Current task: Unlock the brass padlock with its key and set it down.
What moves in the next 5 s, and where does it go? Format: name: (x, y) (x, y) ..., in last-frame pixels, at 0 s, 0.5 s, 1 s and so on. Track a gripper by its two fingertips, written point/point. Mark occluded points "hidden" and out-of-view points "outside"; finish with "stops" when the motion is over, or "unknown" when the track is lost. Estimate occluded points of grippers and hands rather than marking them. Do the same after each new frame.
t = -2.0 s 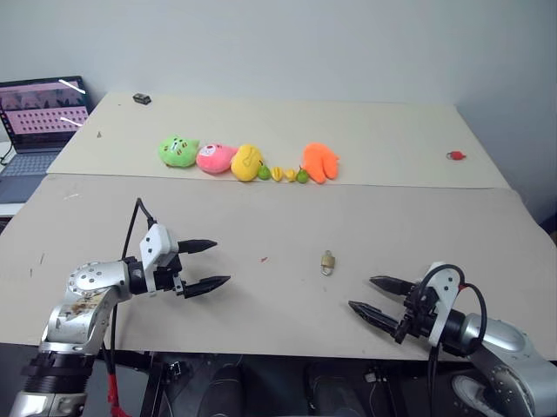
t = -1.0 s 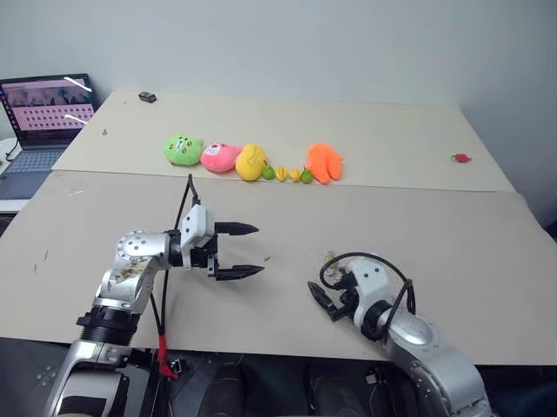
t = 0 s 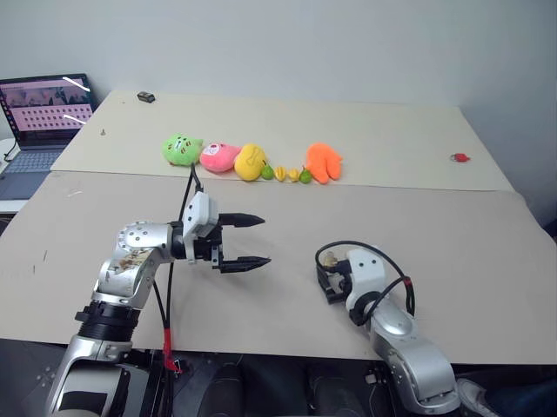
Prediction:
brass padlock: (331, 262) (328, 258) (331, 255) (337, 247) (341, 236) (329, 243) (317, 249) (307, 254) (306, 255) (308, 255) (312, 255)
small silver key: (330, 253) (324, 248) (326, 248) (330, 239) (331, 228) (316, 236) (302, 245) (291, 251) (289, 253) (291, 252) (295, 252)
left gripper: (265, 221)/(272, 260) (265, 218)/(272, 257) (262, 219)/(271, 256) (259, 217)/(269, 248) (264, 217)/(272, 244) (273, 230)/(280, 249) (283, 243)/(287, 253) (293, 255)/(295, 258) (294, 244)/(292, 249) (294, 252)/(294, 255) (296, 249)/(295, 252)
right gripper: (318, 263)/(339, 258) (322, 260)/(335, 255) (325, 258)/(337, 251) (330, 251)/(343, 244) (334, 242)/(346, 233) (323, 250)/(332, 237) (312, 258)/(318, 242) (303, 263)/(307, 245) (302, 265)/(306, 246) (304, 264)/(308, 245) (307, 265)/(312, 246)

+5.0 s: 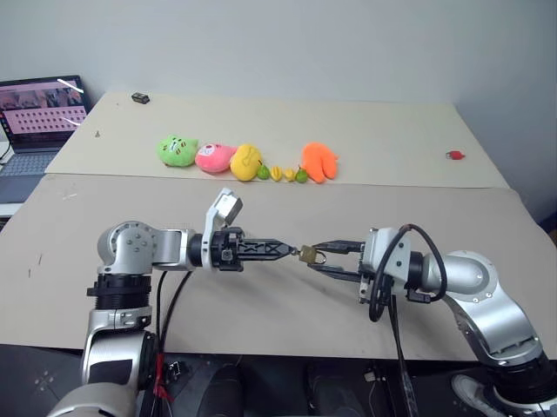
left gripper: (296, 249)/(295, 252) (298, 253)/(298, 255) (297, 252)/(296, 255) (300, 252)/(299, 255) (305, 243)/(303, 246) (300, 255)/(296, 259) (303, 260)/(305, 269) (309, 254)/(307, 258) (319, 253)/(314, 255) (323, 247)/(319, 250) (318, 248)/(314, 252)

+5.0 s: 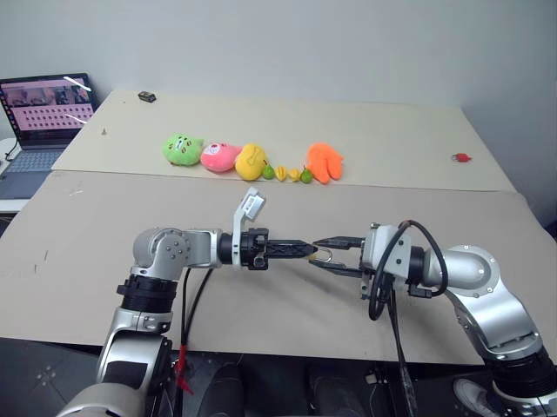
brass padlock: (315, 253) (316, 251) (318, 250) (317, 251) (299, 228) (306, 227) (311, 228) (311, 230) (313, 230) (312, 227) (316, 225)
left gripper: (318, 248)/(314, 252) (318, 248)/(315, 251) (319, 248)/(315, 250) (319, 249)/(315, 251) (301, 226)/(298, 228) (308, 224)/(305, 228) (312, 224)/(308, 228) (312, 227)/(309, 230) (316, 225)/(312, 228) stops
right gripper: (308, 262)/(313, 243) (310, 260)/(314, 242) (311, 258)/(315, 241) (311, 262)/(317, 237) (357, 243)/(367, 218) (329, 206)/(333, 207) (312, 227)/(316, 229) (313, 233)/(317, 234) (326, 222)/(329, 223) (330, 233)/(332, 234) (333, 216)/(336, 218)

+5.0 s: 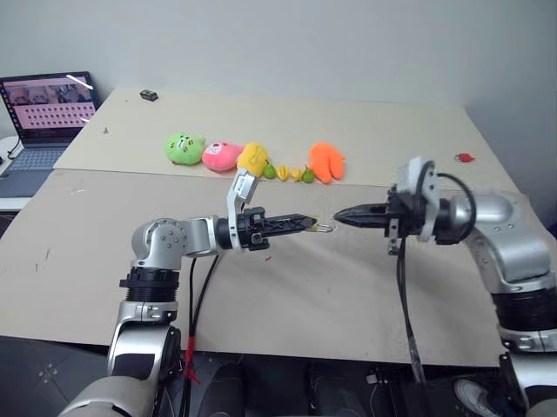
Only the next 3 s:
brass padlock: (316, 225) (314, 224) (315, 226) (274, 237) (263, 239) (264, 252) (265, 252)
left gripper: (317, 221)/(313, 224) (316, 220)/(312, 223) (317, 218)/(313, 222) (277, 230)/(273, 234) (266, 226)/(262, 231) (240, 225)/(243, 229) (174, 222)/(197, 220)
right gripper: (333, 216)/(336, 218) (331, 219)/(334, 221) (323, 243)/(326, 243) (327, 248)/(330, 248) (325, 246)/(328, 246) (336, 233)/(340, 234) (366, 208)/(369, 209)

